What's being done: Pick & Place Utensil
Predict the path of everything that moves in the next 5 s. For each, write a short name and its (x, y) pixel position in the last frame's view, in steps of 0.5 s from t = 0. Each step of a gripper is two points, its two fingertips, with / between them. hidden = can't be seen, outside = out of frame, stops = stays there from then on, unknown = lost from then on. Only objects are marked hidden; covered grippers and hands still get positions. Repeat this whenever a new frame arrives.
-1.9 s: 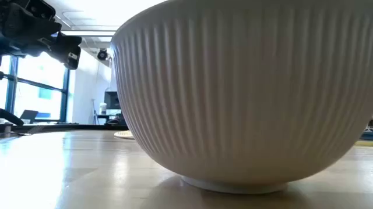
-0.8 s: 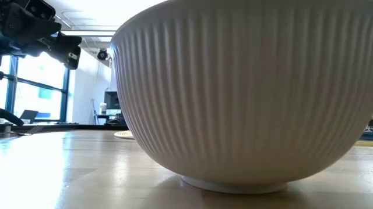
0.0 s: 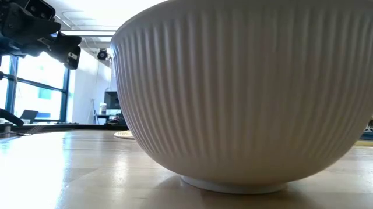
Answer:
robot's right gripper: (292, 18)/(291, 19) (290, 32)/(290, 32) (287, 20)/(287, 21) (274, 25)/(274, 26) (252, 12)/(252, 13) outside outside outside outside/(251, 6) outside/(297, 17) outside/(323, 38)

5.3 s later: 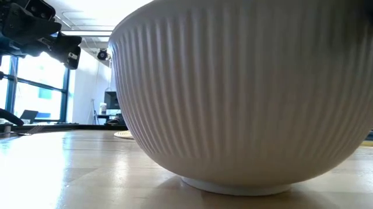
white ribbed bowl: (248, 87) (228, 84) (206, 82) (182, 77) (176, 84) (181, 99) (186, 114) (187, 116) (188, 118) stops
robot's right gripper: outside/(341, 33) (325, 22)/(315, 28) (265, 28)/(264, 28) (187, 41)/(186, 41) (165, 77)/(165, 77) (174, 95)/(174, 95) (178, 106)/(178, 106) (179, 107)/(179, 107) (179, 108)/(179, 107) stops

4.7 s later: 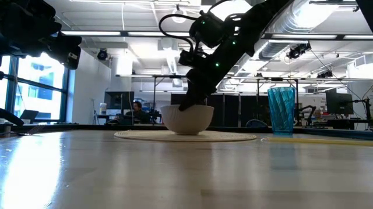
robot's right gripper: (180, 109)/(181, 108) (177, 106)/(180, 105) (165, 81)/(170, 82) (215, 80)/(216, 75) (285, 81)/(282, 66) (297, 83)/(310, 73) (279, 106)/(305, 110) (277, 114)/(302, 115) (270, 118)/(296, 118) (274, 119)/(299, 120) (275, 122)/(300, 123)

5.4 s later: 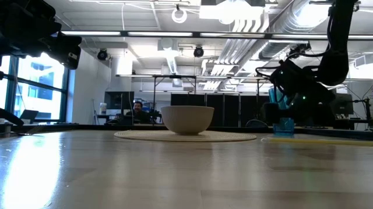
translucent blue cup: (283, 110) (284, 110) (284, 110) (285, 110) (281, 109) (262, 103) (237, 98) (228, 102) (220, 106) (216, 108) (216, 109)
robot's right gripper: (276, 124)/(301, 125) (274, 117)/(298, 116) (273, 114)/(298, 112) (275, 113)/(297, 112) (272, 112)/(294, 111) (254, 100)/(274, 101) (216, 98)/(229, 99) (210, 105)/(222, 106) (208, 108)/(221, 110) (210, 114)/(223, 115) (216, 119)/(228, 119)

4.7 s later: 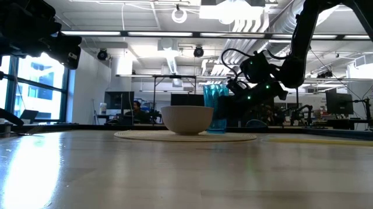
yellow plastic knife: (326, 142) (326, 142) (326, 142) (326, 142) (326, 142) (326, 142) (325, 142) (311, 129) (273, 90) (206, 43) (211, 58)
robot's right gripper: (211, 119)/(224, 119) (222, 120)/(234, 119) (253, 108)/(261, 110) (309, 124)/(310, 124) (330, 146)/(328, 144) (327, 147)/(325, 145) (327, 147)/(325, 146) (311, 140)/(311, 140) (237, 76)/(237, 76) (199, 23)/(199, 23) (208, 42)/(208, 42)

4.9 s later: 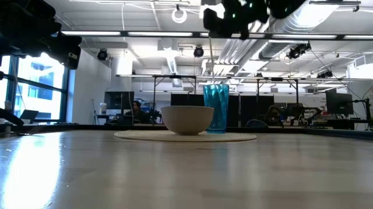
yellow plastic knife: (212, 55) (210, 67) (209, 79) (208, 91) stops
robot's left gripper: (78, 43)/(59, 32) (78, 43)/(59, 32) (78, 43)/(59, 32) (78, 43)/(60, 32) (78, 43)/(60, 32) (78, 41)/(60, 30) outside outside outside outside outside
robot's right gripper: (208, 35)/(208, 35) (216, 69)/(216, 69) (211, 70)/(214, 71) (193, 47)/(197, 48) (187, 14)/(187, 20) outside outside outside outside outside outside

